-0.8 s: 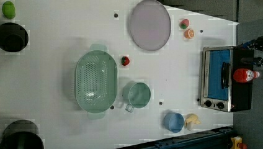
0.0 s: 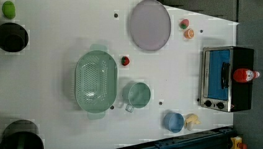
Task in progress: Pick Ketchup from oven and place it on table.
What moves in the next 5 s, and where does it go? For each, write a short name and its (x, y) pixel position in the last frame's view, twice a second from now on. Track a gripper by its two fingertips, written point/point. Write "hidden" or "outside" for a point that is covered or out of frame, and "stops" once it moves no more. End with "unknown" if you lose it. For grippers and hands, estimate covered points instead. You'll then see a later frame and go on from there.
red ketchup bottle: (245, 75) (245, 75) (245, 75) (245, 76) (245, 78) (250, 78) (262, 75) hidden (230, 53) (207, 61) (184, 68)
black robot gripper: outside outside outside (250, 69)/(250, 85) (246, 69)/(248, 86) (250, 70)/(250, 86) outside outside (219, 56)/(229, 69) (197, 63)/(207, 74) (175, 70)/(185, 80)

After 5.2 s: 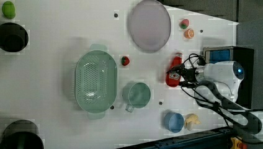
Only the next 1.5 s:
red ketchup bottle: (175, 72) (170, 71) (168, 68) (168, 68)
black robot gripper: (166, 73)/(176, 82) (173, 70)/(182, 83) (206, 59)/(215, 75) (239, 49)/(246, 68)

